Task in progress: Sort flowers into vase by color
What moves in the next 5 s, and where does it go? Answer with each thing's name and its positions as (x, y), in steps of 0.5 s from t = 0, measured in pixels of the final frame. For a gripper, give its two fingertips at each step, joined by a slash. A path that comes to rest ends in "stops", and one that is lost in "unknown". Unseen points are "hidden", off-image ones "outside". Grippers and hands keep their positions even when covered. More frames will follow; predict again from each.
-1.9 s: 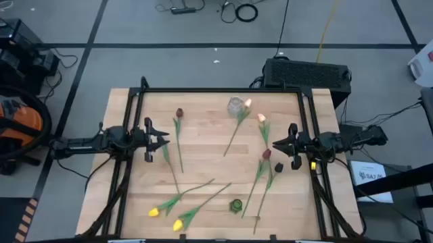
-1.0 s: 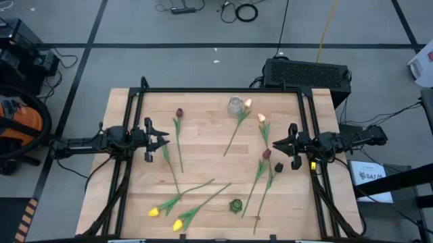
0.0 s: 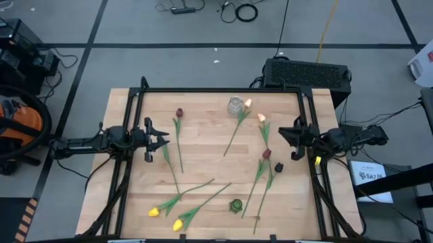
pale pink tulip: (266, 138) (266, 138) (266, 138) (266, 138) (266, 138) (266, 138) (268, 136) (271, 128) (272, 98) (253, 74) (244, 76)
robot's right gripper: (279, 130)/(279, 128) (284, 122)/(284, 121) (283, 115)/(283, 115) (265, 114)/(265, 114) (265, 116)/(267, 116) (262, 132)/(269, 131) (263, 139)/(267, 138) (269, 124)/(269, 124) (272, 94)/(272, 94) (252, 71)/(252, 71) (241, 74)/(241, 74)

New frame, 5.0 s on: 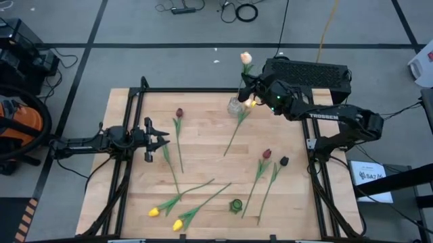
pale pink tulip: (244, 76) (239, 84) (239, 89) (242, 95) stops
robot's left gripper: (169, 134)/(170, 141) (169, 134)/(170, 141) (169, 134)/(170, 141) (169, 134)/(170, 141) (169, 134)/(170, 141) (169, 135)/(170, 141) (167, 134)/(165, 139) (168, 119)/(169, 121) (174, 130)/(178, 130) (163, 151)/(168, 150) (164, 159)/(170, 159)
robot's right gripper: (241, 74)/(241, 74) (233, 85)/(234, 85) (236, 87)/(238, 86) (236, 91)/(241, 87) (246, 96)/(254, 89) (271, 118)/(280, 115) (269, 141)/(276, 138) (275, 156)/(279, 151) (276, 152)/(280, 148) (276, 150)/(280, 147) (272, 149)/(276, 147)

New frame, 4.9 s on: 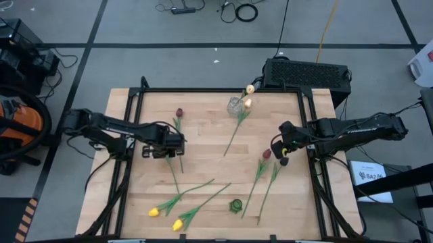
black tulip: (168, 161) (167, 161) (166, 157) (187, 117) (213, 145) (225, 171) (232, 184) (235, 187) (238, 188) (240, 192) (241, 187)
robot's left gripper: (165, 157)/(171, 157) (163, 160)/(168, 160) (168, 155)/(169, 155) (193, 119)/(194, 119) (222, 150)/(222, 151) (236, 183)/(236, 184) (240, 190)/(240, 191) (239, 190)/(240, 193) (242, 191)/(243, 194) (243, 195)/(244, 197) (244, 189)/(246, 196)
robot's right gripper: (273, 149)/(278, 147) (269, 146)/(274, 143) (270, 145)/(274, 143) (281, 156)/(284, 151) (280, 163)/(282, 158) stops

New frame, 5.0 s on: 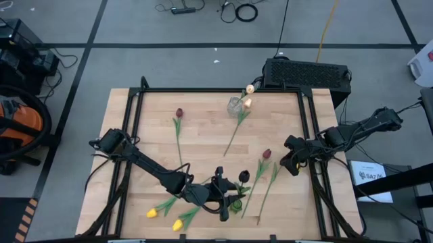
black tulip: (241, 187) (240, 188) (235, 188) (232, 190) (227, 194) (226, 194) (227, 192) (228, 189) (225, 192) (221, 189) (244, 201)
robot's left gripper: (244, 189)/(246, 196) (243, 187)/(244, 195) (235, 183)/(235, 190) (231, 183)/(231, 191) (231, 194)/(231, 202) (234, 195)/(233, 202) (235, 191)/(235, 199) (235, 184)/(235, 204) (226, 174)/(226, 195) (198, 169)/(200, 188) (180, 127)/(189, 145)
robot's right gripper: (280, 165)/(282, 160) (280, 165)/(282, 160) (280, 164)/(282, 160) (278, 162)/(280, 158) (278, 162)/(280, 158) (278, 162)/(280, 158) (278, 162)/(280, 158) (278, 162)/(280, 158) (278, 161)/(280, 158) (275, 157)/(279, 154) (256, 150)/(259, 148)

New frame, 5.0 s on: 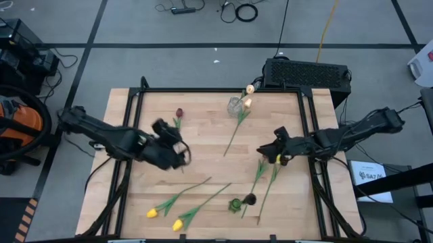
pale pink tulip: (239, 122) (239, 122) (239, 122) (239, 122) (240, 122) (245, 120) (260, 111) (269, 90) (273, 70) (266, 86) (251, 92)
black tulip: (244, 201) (241, 190) (239, 183) stops
robot's left gripper: (180, 127)/(189, 145) (166, 118)/(175, 134) (171, 124)/(178, 140) (171, 125)/(178, 141) (171, 125)/(178, 141) (171, 125)/(178, 142) (171, 125)/(178, 142) (169, 120)/(177, 136) (161, 111)/(173, 124) stops
robot's right gripper: (256, 150)/(259, 148) (243, 136)/(248, 135) (234, 124)/(240, 124) (228, 130)/(236, 131) (236, 134)/(243, 133) (242, 132)/(242, 132) (259, 123)/(259, 123) (271, 103)/(271, 103) (266, 87)/(266, 87) (259, 103)/(259, 103) (249, 108)/(249, 108)

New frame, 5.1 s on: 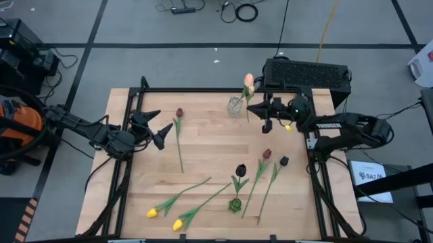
pale pink tulip: (243, 97) (242, 94) (241, 91) (239, 88) (237, 88) (236, 88) (239, 88) (236, 87) (234, 87) (232, 87) (229, 89)
pale pink tulip: (248, 93) (240, 89) (233, 85) (227, 83) (227, 84) (227, 84) (232, 92) (230, 93) (229, 95) stops
robot's left gripper: (161, 110)/(173, 123) (161, 111)/(173, 123) (161, 111)/(173, 124) (161, 111)/(173, 124) (161, 111)/(173, 124) (161, 111)/(173, 124) (161, 111)/(173, 124) (162, 112)/(174, 125) (163, 112)/(175, 125) (158, 98)/(173, 109) (182, 101)/(197, 108)
robot's right gripper: (246, 107)/(246, 107) (232, 93)/(232, 93) (232, 85)/(232, 85) (230, 90)/(230, 90) (231, 91)/(231, 91) (231, 93)/(231, 93) (232, 96)/(233, 94) (238, 95)/(240, 92) (250, 98)/(252, 96) (267, 108)/(267, 108) (269, 112)/(269, 112)

